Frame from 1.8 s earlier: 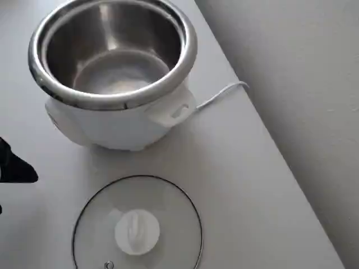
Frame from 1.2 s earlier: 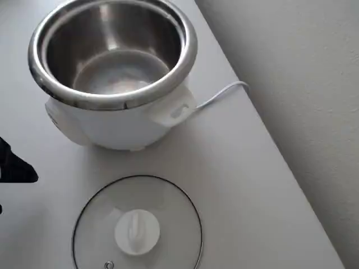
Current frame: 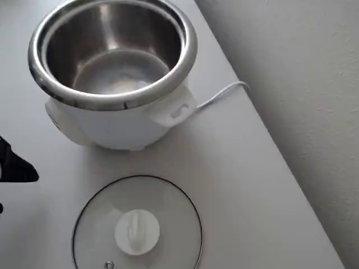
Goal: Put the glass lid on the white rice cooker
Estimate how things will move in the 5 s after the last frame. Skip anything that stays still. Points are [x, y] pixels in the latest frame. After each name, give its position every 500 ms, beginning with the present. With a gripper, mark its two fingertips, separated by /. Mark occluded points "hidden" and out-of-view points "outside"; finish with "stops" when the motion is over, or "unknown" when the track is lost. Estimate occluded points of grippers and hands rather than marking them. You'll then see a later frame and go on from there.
glass lid with white handle: [137, 240] [137, 240] [137, 240] [137, 240] [137, 240] [137, 240] [135, 240] [125, 239] [81, 216] [46, 184] [47, 110]
black robot gripper: [38, 177]/[37, 179] [60, 173]/[55, 180] [89, 182]/[82, 190] [123, 201]/[113, 208] [133, 211]/[125, 216] [143, 220]/[136, 224] [149, 229]/[143, 231] [136, 234]/[131, 235] [79, 192]/[75, 195] [36, 141]/[33, 145] [45, 48]/[51, 54]

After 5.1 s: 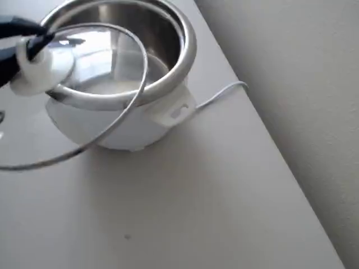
glass lid with white handle: [47, 96] [64, 78] [80, 59] [97, 41] [104, 42] [111, 42] [118, 43] [116, 43] [114, 44] stops
black robot gripper: [47, 30]/[54, 35] [68, 20]/[75, 24] [90, 10]/[95, 12] [111, 0]/[115, 0] [118, 0]/[122, 1] [126, 0]/[129, 2] [133, 0]/[136, 3] [130, 0]/[134, 5] [128, 0]/[131, 6] [120, 0]/[127, 6] [103, 0]/[109, 15]

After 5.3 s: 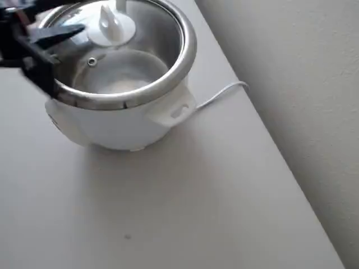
black robot gripper: [87, 0]/[85, 27] [72, 54]/[70, 73] [56, 109]/[55, 120] [41, 163]/[39, 166] [41, 169]/[40, 171] [42, 175]/[40, 177] [42, 165]/[40, 168] [42, 155]/[40, 159] stops

